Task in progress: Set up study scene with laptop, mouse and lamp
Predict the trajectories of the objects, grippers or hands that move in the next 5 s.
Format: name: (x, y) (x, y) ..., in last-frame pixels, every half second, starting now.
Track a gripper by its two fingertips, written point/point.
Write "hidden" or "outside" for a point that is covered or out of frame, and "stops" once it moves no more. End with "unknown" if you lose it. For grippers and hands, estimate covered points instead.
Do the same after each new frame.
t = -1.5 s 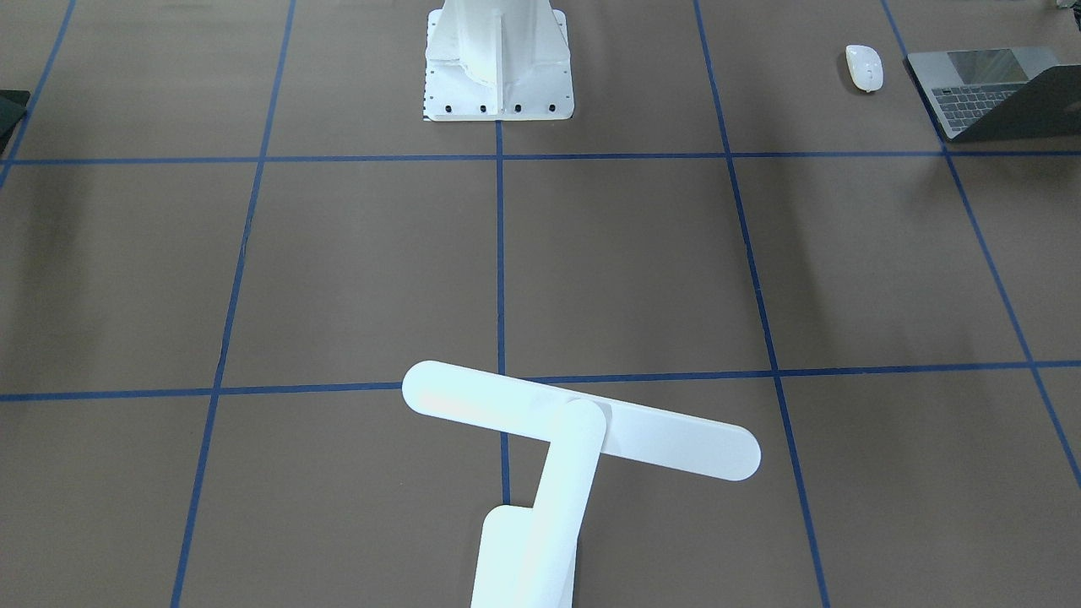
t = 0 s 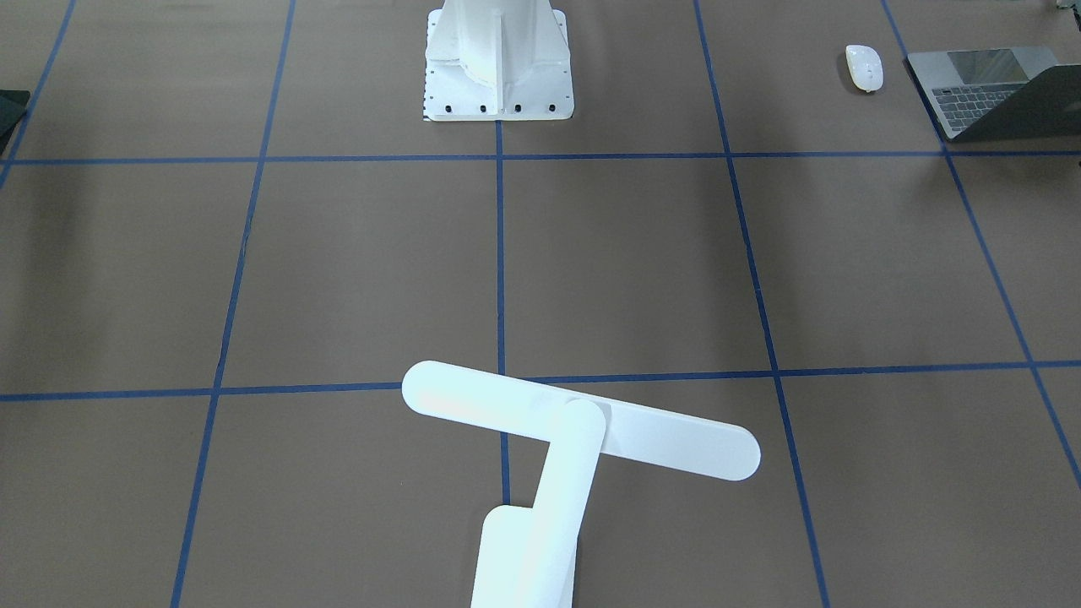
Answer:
grey laptop: (1003, 95) (1003, 95) (1003, 95) (1003, 95) (1003, 95) (1003, 95) (1003, 95) (1003, 95) (1009, 102) (1021, 117) (1034, 133)

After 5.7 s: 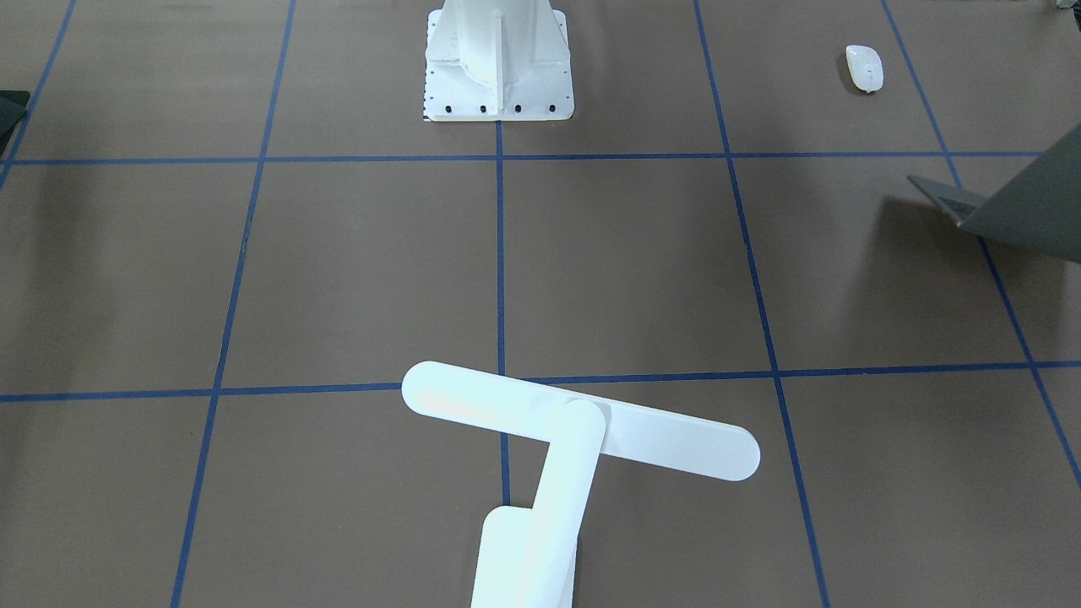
grey laptop: (1034, 201) (937, 245) (800, 270) (660, 294) (551, 314) (554, 321) (556, 326) stops
robot's left gripper: outside (1034, 213)/(1035, 216) (758, 227)/(758, 230) (590, 262)/(590, 265) (559, 326)/(559, 330) (562, 342)/(562, 346) (571, 352)/(571, 356) (581, 363)/(581, 366) (582, 369)/(582, 372) (582, 363)/(582, 379) (615, 292)/(617, 348)

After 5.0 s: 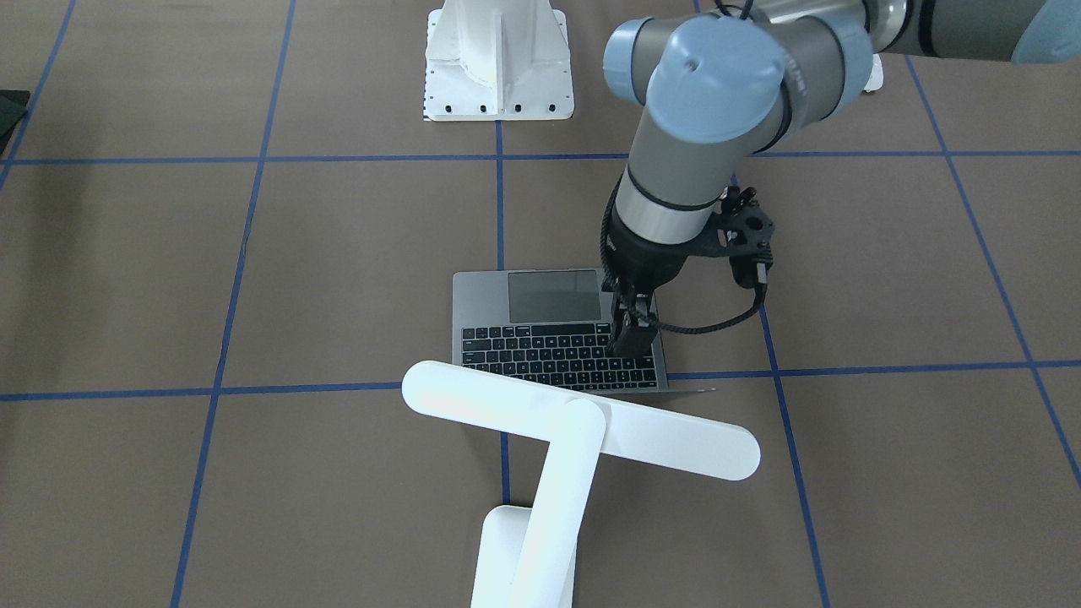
robot's left gripper: (614, 294)/(616, 350) (704, 187)/(688, 236) (786, 140)/(744, 169) (838, 114)/(780, 125) (866, 98)/(802, 101) (866, 98)/(801, 100) stops

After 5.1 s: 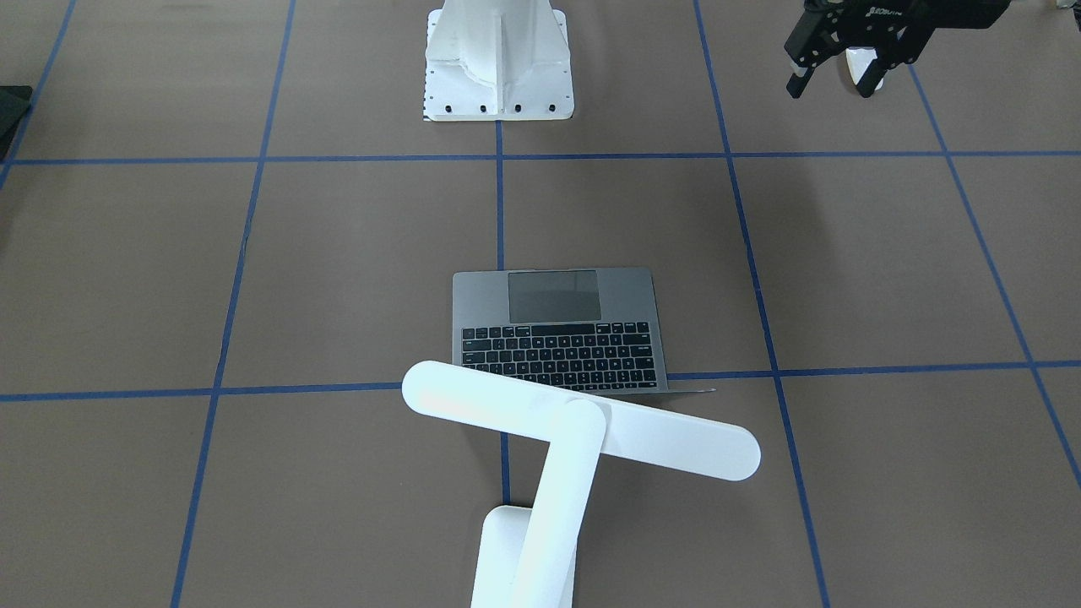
robot's left gripper: (859, 95)/(794, 96) (859, 95)/(794, 95) (859, 93)/(794, 92) (859, 90)/(794, 89) (860, 87)/(794, 86) (860, 81)/(794, 79) (860, 79)/(794, 76) stops

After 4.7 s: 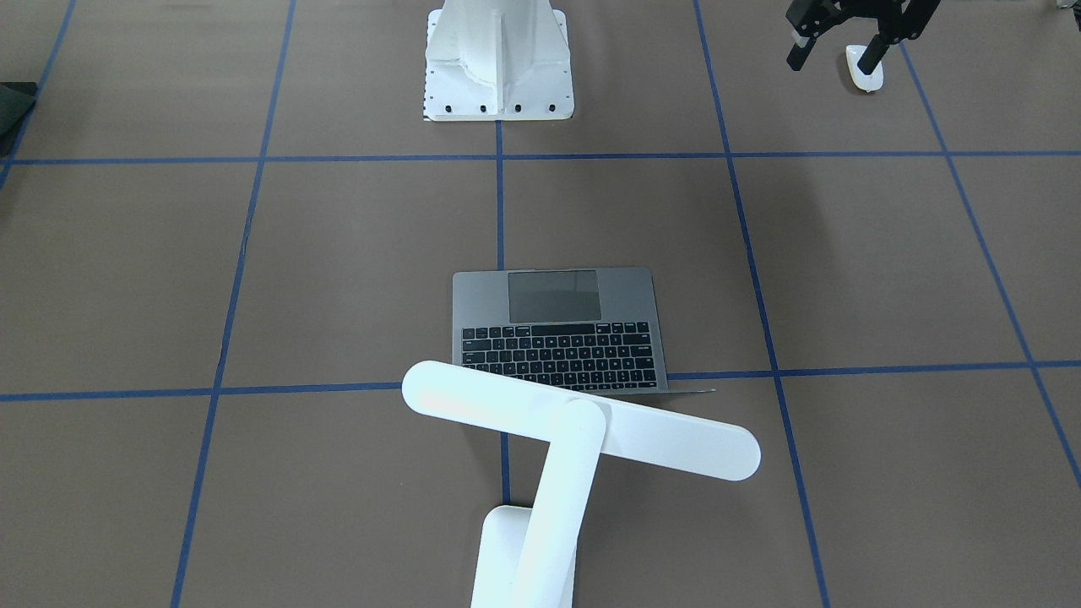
black mouse pad: (7, 111) (9, 118) (12, 130) (33, 191) (53, 252) (82, 308) (161, 333) (227, 352) (256, 354) (284, 356) (302, 354)
robot's left gripper: (861, 73)/(795, 69) (861, 73)/(795, 70) (860, 74)/(794, 72) (858, 82)/(793, 81) (860, 85)/(796, 86) (863, 87)/(799, 89) stops
robot's right gripper: outside outside outside outside outside (94, 310)/(94, 310) (193, 354)/(193, 354) (274, 361)/(273, 361) (322, 363)/(322, 363) (344, 365)/(341, 367) (366, 367)/(348, 375)

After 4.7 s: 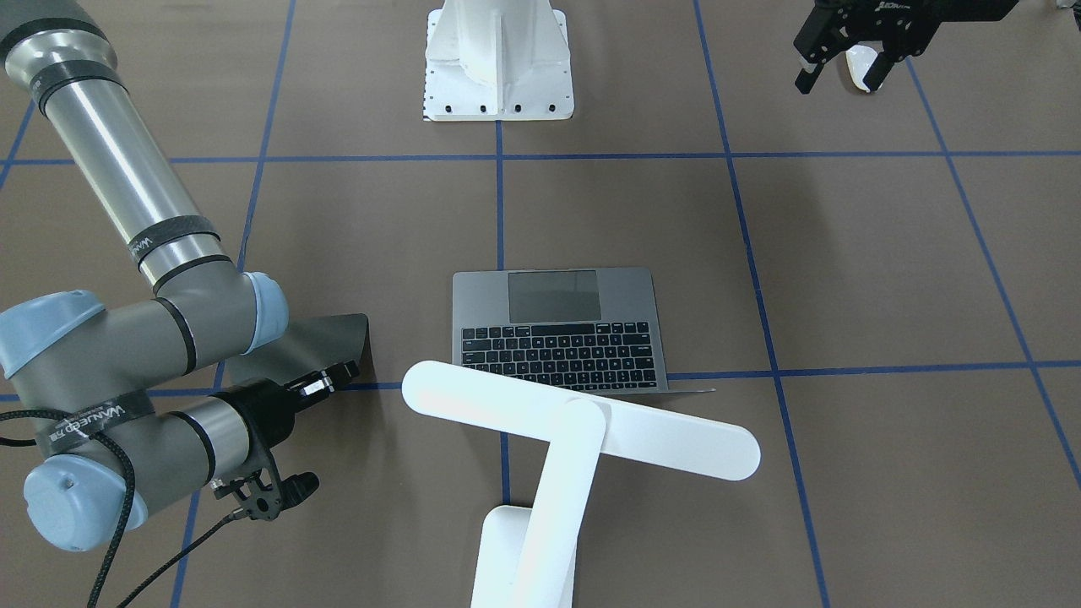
robot's left gripper: (867, 88)/(803, 91) (869, 85)/(805, 87) (873, 84)/(810, 88) (883, 83)/(821, 90) (889, 81)/(826, 85) (913, 114)/(854, 110) (968, 109)/(916, 101) (1001, 73)/(953, 70) (994, 65)/(949, 66) (967, 83)/(922, 87) (929, 95)/(883, 98)
robot's right gripper: (358, 365)/(342, 373) (370, 369)/(349, 378) (325, 390)/(299, 401) (224, 363)/(197, 373) (113, 351)/(77, 360) (48, 329)/outside (43, 328)/outside (49, 320)/outside (50, 313)/outside stops

